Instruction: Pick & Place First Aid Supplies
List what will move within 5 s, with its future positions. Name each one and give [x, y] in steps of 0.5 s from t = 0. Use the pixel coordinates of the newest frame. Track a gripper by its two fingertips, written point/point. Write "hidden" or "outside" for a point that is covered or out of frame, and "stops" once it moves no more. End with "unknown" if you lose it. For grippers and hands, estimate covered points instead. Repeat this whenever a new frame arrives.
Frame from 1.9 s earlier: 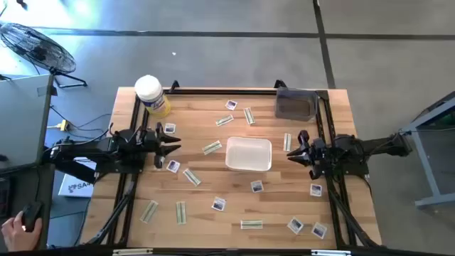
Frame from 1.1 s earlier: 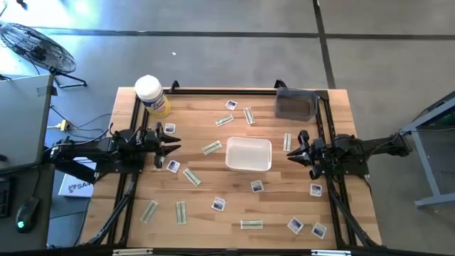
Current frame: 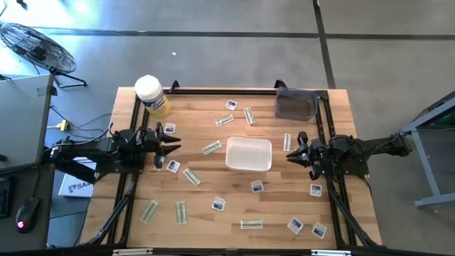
robot's right gripper: [287, 159]/[286, 156] [289, 150]/[288, 148] [293, 127]/[294, 125] [296, 139]/[298, 138] [292, 146]/[293, 144] [287, 153]/[289, 148] [288, 151]/[291, 147] [288, 152]/[291, 148] [286, 153]/[288, 149] stops

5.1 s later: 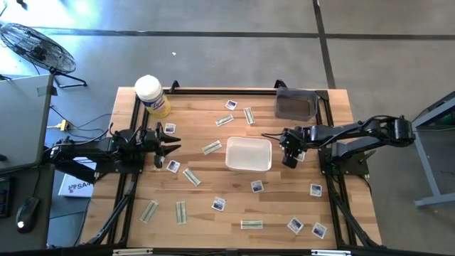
robot's right gripper: [286, 151]/[286, 151] [287, 145]/[287, 145] [291, 115]/[291, 115] [299, 108]/[299, 108] [301, 105]/[302, 105] [295, 103]/[301, 102] [288, 125]/[293, 123] [275, 155]/[281, 152] [270, 199]/[274, 195] [269, 219]/[274, 214] [262, 226]/[266, 221]

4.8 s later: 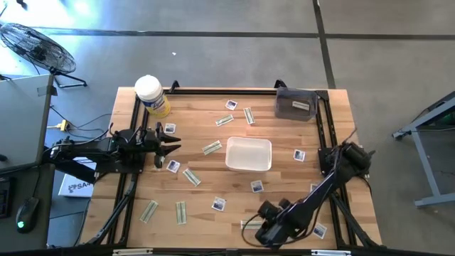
long wrapped bandage: [252, 225] [252, 225] [252, 225] [253, 225] [254, 215] hidden hidden hidden hidden [300, 104] [301, 104]
robot's right gripper: [265, 226]/[269, 221] [260, 221]/[264, 216] [261, 224]/[264, 218] [262, 222]/[263, 220] [261, 214]/[261, 214] [286, 159]/[286, 159] [304, 113]/[304, 113] [305, 102]/[305, 102] [309, 103]/[309, 103] [309, 103]/[310, 102] [303, 106]/[307, 103]

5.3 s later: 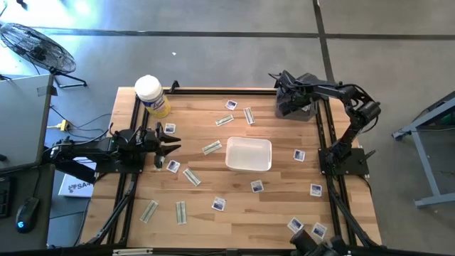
robot's right gripper: [297, 109]/[301, 107] [270, 112]/[273, 110] [233, 117]/[236, 114] [227, 118]/[230, 115] [230, 116]/[235, 113] [232, 117]/[236, 114] [238, 117]/[242, 114] [238, 119]/[243, 116] [241, 118]/[245, 116] [241, 118]/[243, 117] [242, 109]/[242, 109]

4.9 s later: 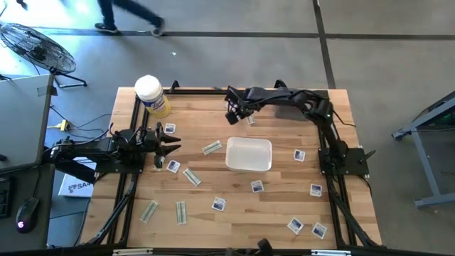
long wrapped bandage: hidden [257, 102] [299, 96] [300, 103] [300, 106] stops
robot's right gripper: [242, 112]/[242, 112] [266, 98]/[266, 98] [308, 96]/[308, 96] [304, 103]/[304, 103] [305, 101]/[307, 101] [305, 101]/[311, 101] [299, 125]/[305, 124] [295, 154]/[300, 151] [292, 162]/[297, 159] stops

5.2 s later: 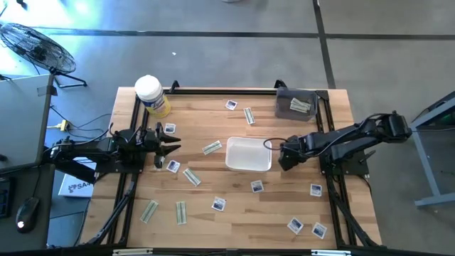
robot's right gripper: [293, 160]/[296, 159] [294, 158]/[295, 158] [296, 153]/[296, 153] [268, 153]/[268, 153] [257, 157]/[257, 157] [258, 157]/[261, 155] [266, 162]/[270, 157] [303, 192]/[308, 188] [310, 199]/[316, 196] stops

